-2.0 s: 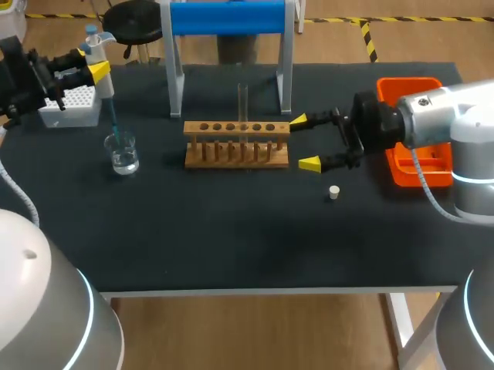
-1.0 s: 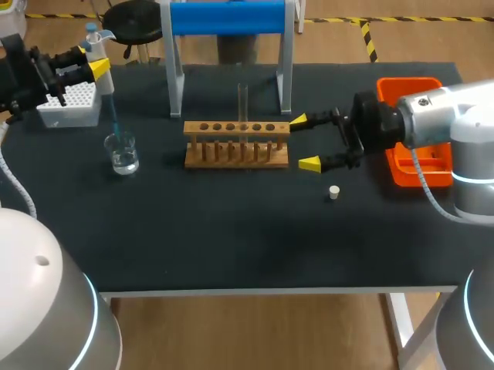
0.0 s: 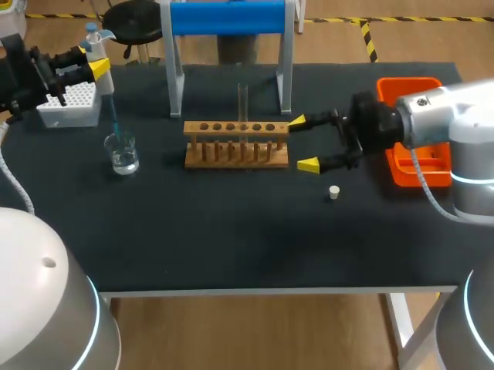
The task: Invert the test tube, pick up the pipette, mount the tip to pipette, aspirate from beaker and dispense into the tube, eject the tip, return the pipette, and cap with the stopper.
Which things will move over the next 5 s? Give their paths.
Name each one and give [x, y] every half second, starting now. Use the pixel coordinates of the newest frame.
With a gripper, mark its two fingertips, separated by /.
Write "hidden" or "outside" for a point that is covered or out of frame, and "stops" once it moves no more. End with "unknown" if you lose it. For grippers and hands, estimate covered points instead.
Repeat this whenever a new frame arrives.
white and blue pipette with tip: [103, 75] [103, 75] [103, 75] [103, 75] [103, 75] [103, 75] [103, 75] [103, 75] [102, 78] [105, 85] [108, 96]
robot's left gripper: [103, 52]/[108, 59] [103, 52]/[108, 59] [103, 52]/[108, 59] [103, 51]/[108, 59] [103, 51]/[108, 59] [103, 51]/[108, 59] [103, 51]/[108, 59] [103, 51]/[108, 59] [102, 53]/[107, 61] [105, 63]/[110, 71] [109, 74]/[114, 82]
robot's right gripper: [294, 164]/[285, 132] [254, 167]/[248, 132] [207, 170]/[207, 136] [179, 176]/[186, 144] [164, 174]/[177, 143] [155, 174]/[170, 144] [150, 174]/[167, 144] stops

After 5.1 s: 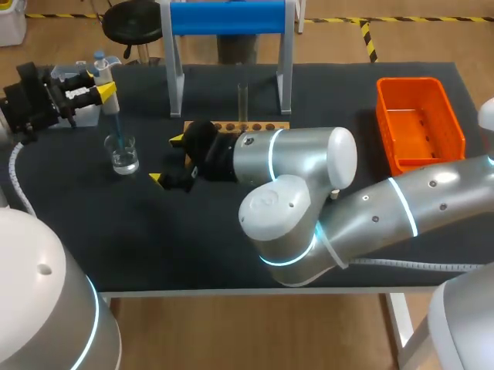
robot's right gripper: [150, 176]/[168, 145] [150, 176]/[168, 145] [150, 176]/[168, 145] [150, 176]/[168, 145] [145, 160]/[162, 127] [147, 128]/[160, 91] [145, 102]/[149, 64] [129, 79]/[126, 52] [112, 57]/[112, 56] [97, 53]/[97, 53] [84, 52]/[84, 52]

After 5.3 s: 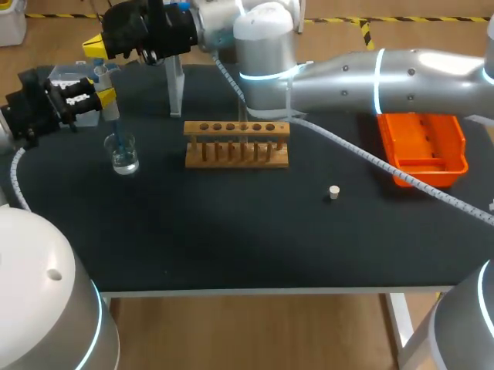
robot's right gripper: [82, 51]/[81, 51] [81, 55]/[81, 55] [81, 58]/[81, 58] [84, 66]/[84, 66] [83, 71]/[83, 71] [78, 45]/[77, 43] [127, 50]/[120, 25] [203, 74]/[196, 44] [245, 92]/[240, 63] [248, 102]/[245, 74] [245, 110]/[242, 83]

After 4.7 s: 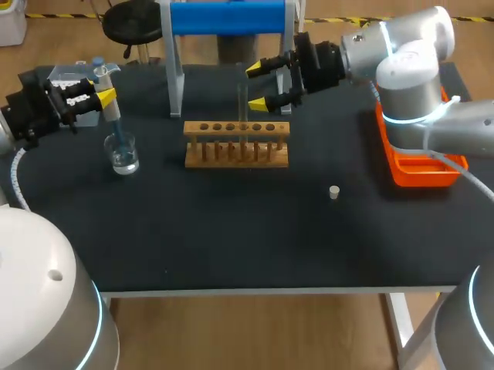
white and blue pipette with tip: [109, 103] [109, 103] [109, 103] [109, 103] [109, 103] [109, 103] [109, 103] [106, 84] [125, 62] [150, 42] [182, 25]
robot's left gripper: [109, 82]/[114, 89] [109, 82]/[114, 89] [109, 82]/[114, 89] [109, 82]/[114, 89] [109, 82]/[114, 89] [109, 82]/[114, 89] [109, 82]/[114, 89] [106, 62]/[111, 70] [123, 37]/[128, 46] [155, 14]/[159, 23] outside/[192, 2]
robot's right gripper: [247, 105]/[244, 77] [242, 112]/[239, 85] [235, 118]/[233, 90] [230, 122]/[229, 93] stops

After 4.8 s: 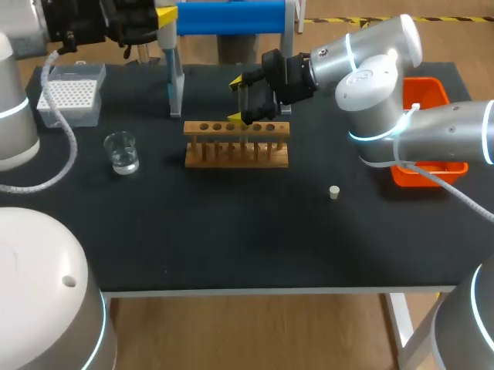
white and blue pipette with tip: [168, 31] [204, 15] [231, 4] [242, 3] [243, 7] [243, 12] [242, 15] [242, 14] [247, 15] [246, 18] [241, 21]
robot's left gripper: outside/[176, 8] outside outside outside outside outside outside outside outside outside outside

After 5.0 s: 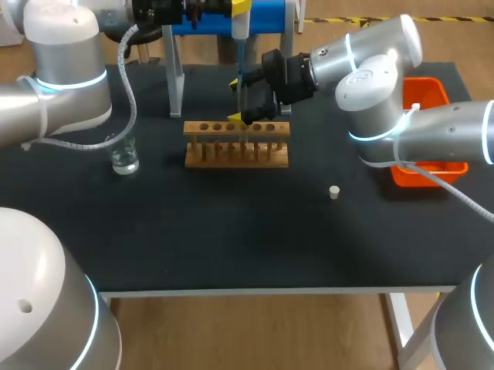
white and blue pipette with tip: [241, 21] [243, 22] [244, 24] [242, 28] [242, 29] [242, 31] [242, 34] stops
robot's left gripper: outside outside/[254, 0] outside/[254, 3] outside/[252, 7] [251, 2]/[253, 9] [250, 4]/[252, 11] [249, 7]/[251, 14] stops
robot's right gripper: [227, 119]/[228, 90] [227, 119]/[228, 90] [227, 119]/[228, 90] [227, 119]/[228, 90] [227, 119]/[228, 90] [227, 119]/[228, 90] [227, 119]/[228, 90] [227, 119]/[228, 90] [227, 119]/[228, 90] [227, 119]/[228, 90] [241, 116]/[243, 87]

